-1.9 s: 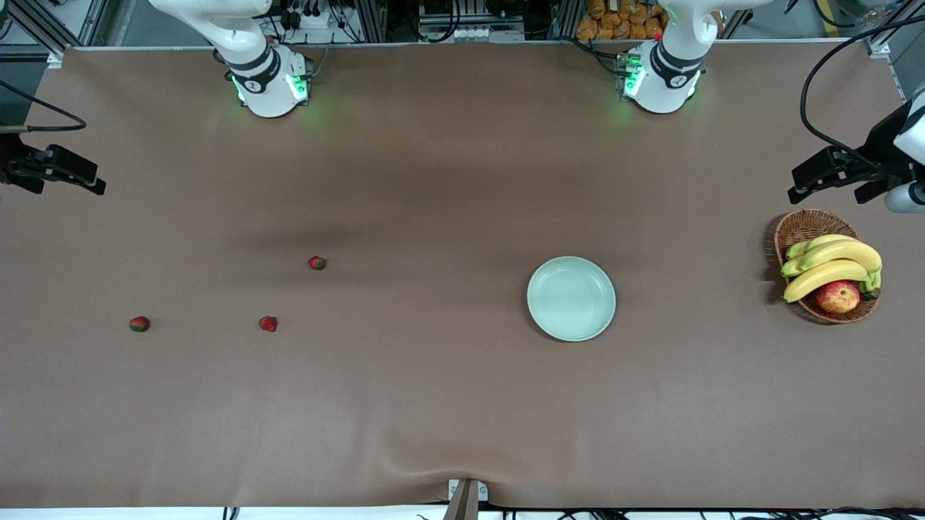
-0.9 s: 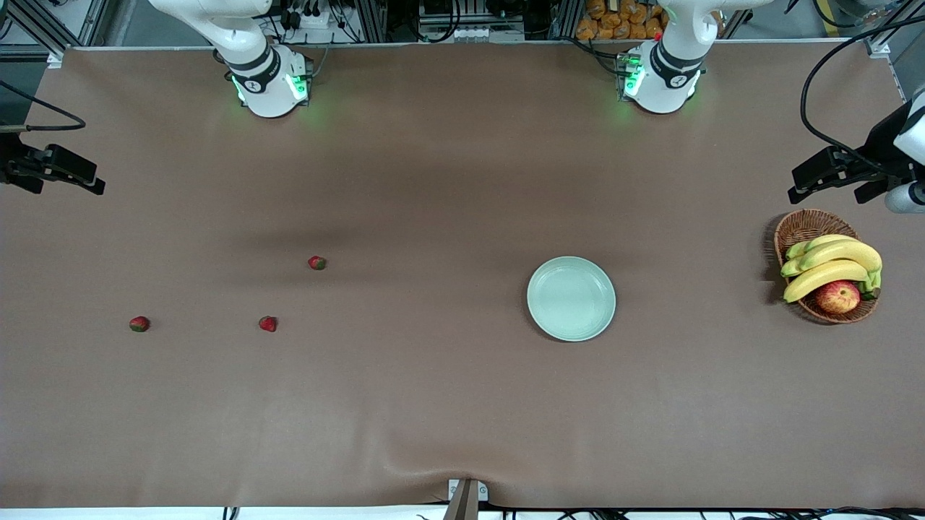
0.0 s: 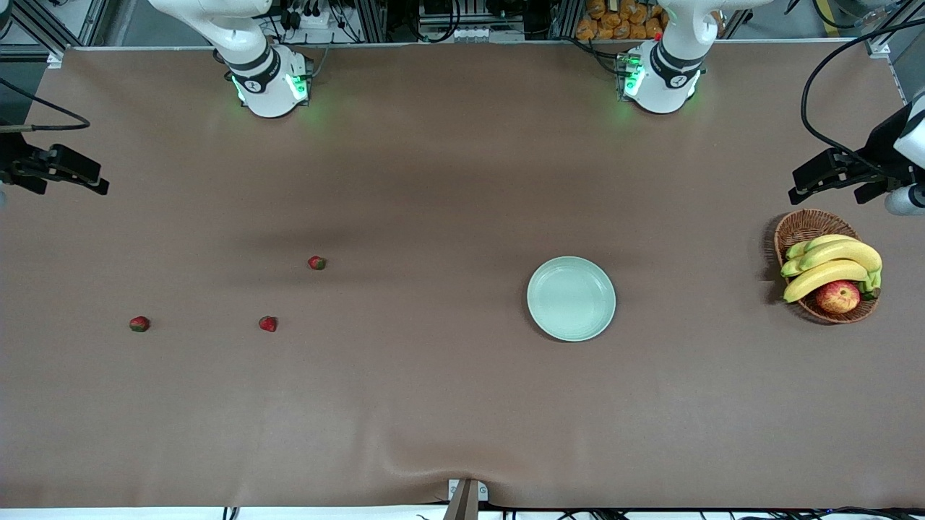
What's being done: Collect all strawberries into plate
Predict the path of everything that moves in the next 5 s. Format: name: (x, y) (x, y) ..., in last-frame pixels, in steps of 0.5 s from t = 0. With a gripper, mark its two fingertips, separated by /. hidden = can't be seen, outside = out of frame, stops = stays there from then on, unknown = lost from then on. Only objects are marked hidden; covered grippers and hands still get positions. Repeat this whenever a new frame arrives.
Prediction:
robot's left gripper: (794, 200)/(855, 198) (791, 197)/(852, 195) (790, 196)/(850, 195) (788, 196)/(849, 195) (788, 196)/(848, 195) (780, 199)/(840, 198) (778, 200)/(838, 200) (778, 201)/(837, 200) (777, 202)/(836, 201) (776, 202)/(835, 202) (770, 206)/(828, 206)
robot's right gripper: (49, 189)/(106, 189) (135, 213)/(189, 206) (196, 237)/(244, 226) (246, 249)/(286, 234) (283, 261)/(315, 238) (296, 282)/(321, 254) (298, 282)/(322, 254) (307, 273)/(316, 263) (308, 277)/(318, 268) (357, 280)/(369, 273) (421, 274)/(434, 269)

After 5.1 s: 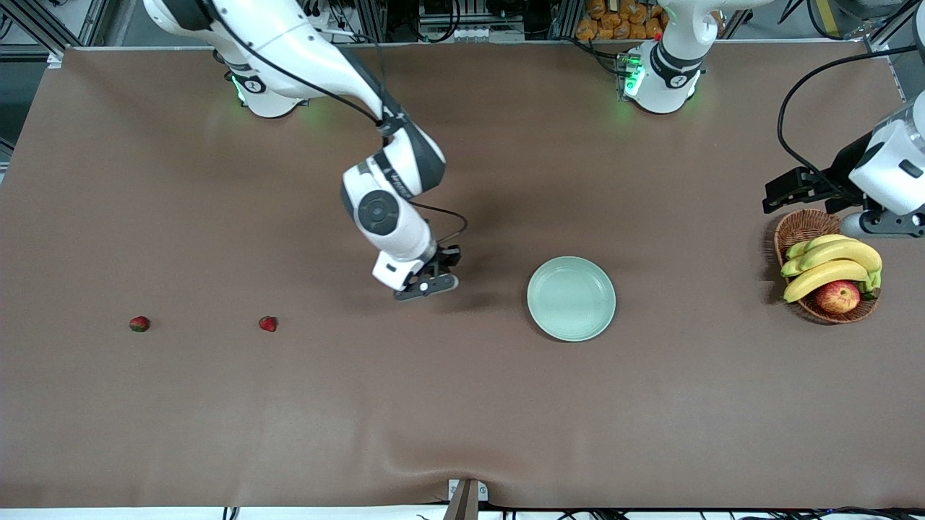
robot's left gripper: (767, 209)/(825, 208) (752, 214)/(809, 215) (724, 223)/(779, 224) (681, 243)/(734, 244) (625, 266)/(675, 268) (563, 284)/(610, 287) (518, 291)/(562, 296) (478, 287)/(519, 291) (466, 278)/(506, 278) (458, 273)/(496, 269) (458, 269)/(485, 266)
robot's right gripper: (435, 272)/(448, 269) (467, 275)/(479, 273) (462, 283)/(489, 280) (386, 312)/(425, 306) (278, 341)/(318, 328) (244, 350)/(279, 326) (240, 335)/(272, 310) (247, 333)/(277, 308) (249, 339)/(280, 315) (251, 339)/(280, 315) (262, 329)/(273, 320)

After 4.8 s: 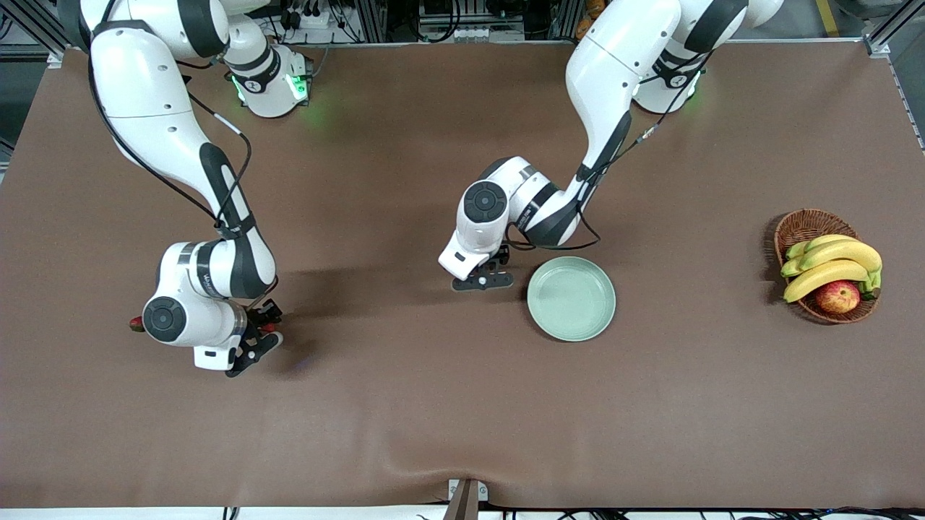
red strawberry: (267, 325) (266, 325) (265, 325) (264, 325) (265, 324) (270, 323) (287, 321) (319, 320) hidden hidden hidden
robot's left gripper: (457, 269)/(489, 266) (461, 269)/(483, 267) (462, 268)/(481, 266) (464, 268)/(477, 267) (474, 279)/(488, 278) (537, 310)/(552, 309) (557, 306)/(572, 305) (562, 305)/(584, 302) (554, 306)/(593, 302) (547, 304)/(588, 301) (526, 294)/(566, 290)
robot's right gripper: (258, 333)/(277, 317) (262, 331)/(272, 322) (260, 333)/(270, 324) (261, 328)/(271, 320) (262, 328)/(273, 319) (265, 325)/(276, 317) (281, 322)/(292, 314) (311, 325)/(324, 318) (363, 308)/(376, 303) (422, 293)/(435, 290) (451, 284)/(463, 281)

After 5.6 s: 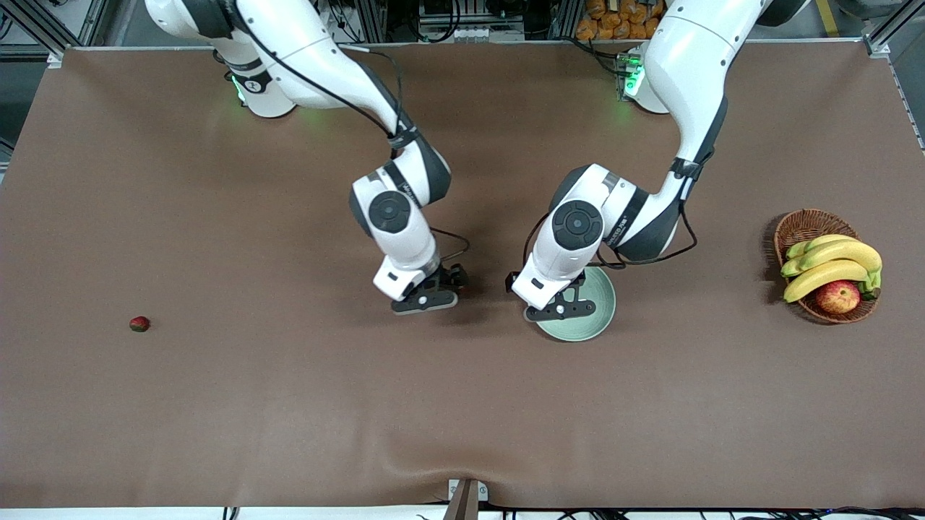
robot's left gripper: (519, 292)/(560, 287) (501, 285)/(542, 283) (476, 281)/(517, 282) (451, 283)/(489, 286) (440, 276)/(474, 281) (447, 281)/(473, 285) (448, 278)/(467, 282) (452, 281)/(465, 283) (450, 284)/(463, 287) (477, 297)/(491, 298) (533, 312)/(547, 313)
robot's right gripper: (420, 297)/(456, 291) (327, 305)/(367, 300) (214, 305)/(253, 298) (140, 303)/(180, 296) (106, 326)/(146, 316) (111, 328)/(150, 319) (125, 326)/(150, 320) (136, 324)/(148, 320) (155, 322)/(168, 315) (230, 324)/(241, 316) (322, 313)/(332, 303)

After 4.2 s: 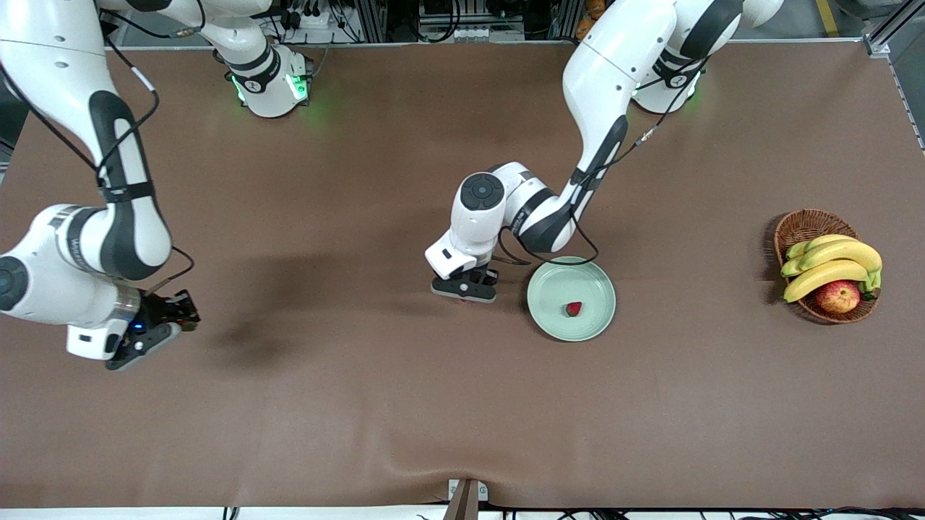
red strawberry: (462, 296) hidden hidden hidden hidden hidden hidden (551, 318) stops
robot's left gripper: (455, 290)/(468, 292) (501, 305)/(514, 306) (541, 311)/(555, 312) (546, 305)/(576, 306) (545, 301)/(585, 302) (540, 297)/(581, 298) (513, 290)/(555, 292) (473, 291)/(514, 298) (466, 293)/(506, 300) (445, 284)/(484, 288) (444, 276)/(476, 280)
robot's right gripper: (184, 326)/(196, 318) (260, 321)/(271, 312) (357, 306)/(366, 296) (432, 295)/(440, 285) (449, 285)/(462, 269) (407, 306)/(435, 280) (316, 303)/(351, 282) (216, 285)/(253, 267) (149, 263)/(189, 246) (115, 215)/(163, 207) (60, 178)/(110, 175)

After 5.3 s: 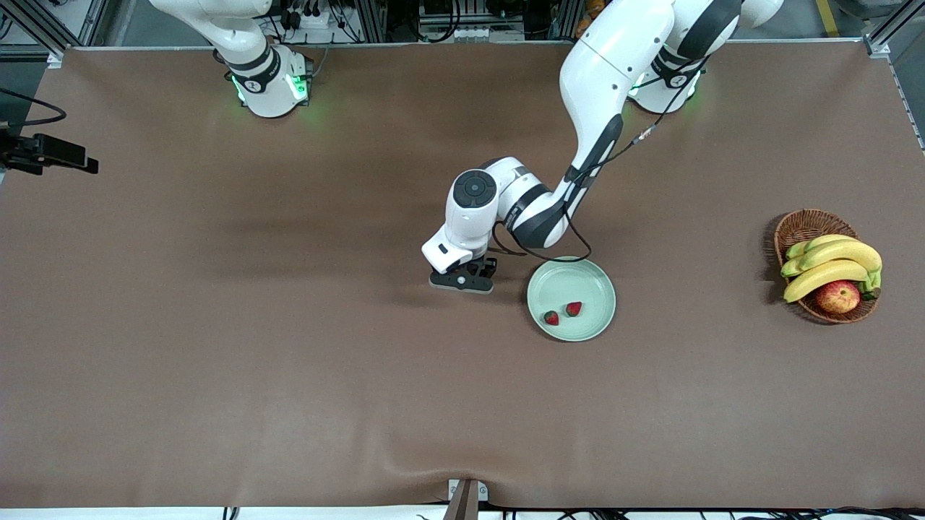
robot's left gripper: (447, 277)/(473, 281) (445, 274)/(469, 278) (450, 275)/(468, 278) (451, 277)/(463, 278) (491, 300)/(504, 300) (547, 298)/(560, 297) (575, 288)/(588, 287) (575, 290)/(609, 287) (592, 305)/(634, 298) (637, 325)/(681, 317) (693, 339)/(739, 334)
robot's right gripper: (45, 169)/(97, 168) (29, 165)/(84, 164) (43, 165)/(104, 167) (22, 174)/(84, 177) (17, 173)/(77, 173) (24, 174)/(83, 173) (29, 175)/(89, 174) stops

